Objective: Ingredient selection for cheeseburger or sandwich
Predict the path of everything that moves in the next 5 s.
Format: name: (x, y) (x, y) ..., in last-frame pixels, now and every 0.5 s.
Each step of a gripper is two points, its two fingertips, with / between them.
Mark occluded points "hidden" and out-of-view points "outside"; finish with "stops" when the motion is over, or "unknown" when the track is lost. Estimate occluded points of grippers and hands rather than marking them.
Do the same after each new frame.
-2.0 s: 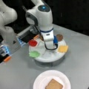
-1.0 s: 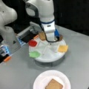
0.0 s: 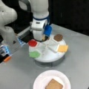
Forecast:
gripper: (42, 41)/(45, 33) (33, 41)/(40, 33) (26, 43)/(35, 34) (22, 46)/(31, 36) (21, 50)/(29, 40) (23, 53)/(30, 42) (23, 57)/(29, 46) (24, 57)/(29, 47) (24, 59)/(27, 49) (26, 58)/(29, 48) (30, 58)/(32, 48)

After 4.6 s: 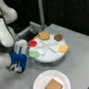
green lettuce leaf: (34, 54) (34, 54) (34, 54) (34, 54) (34, 54) (34, 54) (35, 54) (35, 54) (35, 54) (35, 54) (36, 57)
gripper: (27, 58)/(29, 48) (30, 58)/(32, 47) (30, 58)/(32, 47) (30, 58)/(32, 48) (30, 58)/(33, 48) (31, 58)/(33, 48) (32, 56)/(33, 51) (32, 53)/(32, 53) (32, 54)/(32, 53) (32, 54)/(32, 53) (33, 56)/(33, 56)

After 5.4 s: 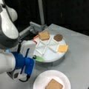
green lettuce leaf: (39, 59) (45, 65) (50, 72) hidden hidden hidden hidden hidden hidden hidden hidden
gripper: (35, 58)/(36, 58) (42, 66)/(42, 65) (48, 73)/(48, 73) (51, 77)/(51, 76) (50, 82)/(51, 82) (51, 86)/(52, 86) (52, 87)/(52, 86) (52, 86)/(52, 86) (51, 85)/(52, 85) stops

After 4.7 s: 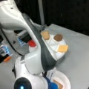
green lettuce leaf: hidden (55, 84) (57, 82) (58, 81) stops
gripper: (51, 85)/(51, 85) (51, 85)/(51, 85) (50, 88)/(52, 82) outside/(52, 78) (46, 88)/(51, 73) (47, 76)/(54, 63) (47, 63)/(56, 53) (44, 54)/(52, 45) (43, 50)/(51, 42) (44, 48)/(52, 41) (44, 48)/(52, 41)

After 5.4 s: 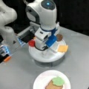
gripper: (44, 47)/(52, 40) (45, 45)/(53, 39) (43, 46)/(51, 40) (42, 46)/(49, 40) (42, 48)/(49, 41) (43, 48)/(49, 41) (43, 48)/(50, 41) (44, 49)/(50, 42) (44, 49)/(50, 42) (44, 49)/(50, 42) (43, 47)/(50, 41)

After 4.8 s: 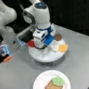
red tomato slice: (32, 44) (32, 44) (32, 44) (32, 44) (32, 44) (32, 44) (32, 44) (32, 44) (32, 44) (32, 45) (31, 46)
yellow cheese slice: (63, 48) (63, 48) (63, 48) (63, 48) (63, 48) (63, 48) (63, 48) (63, 48) (63, 47) (63, 47) (63, 46)
brown burger patty: (58, 37) (58, 37) (58, 37) (58, 37) (58, 37) (58, 37) (58, 37) (57, 37) (57, 37) (57, 37) (56, 36)
gripper: (44, 48)/(50, 42) (43, 45)/(49, 39) (43, 45)/(50, 38) (44, 48)/(51, 41) (44, 48)/(51, 41) (44, 49)/(51, 42) (44, 49)/(51, 42) (43, 50)/(49, 43) (43, 51)/(49, 44) (44, 51)/(49, 44) (44, 51)/(49, 43)

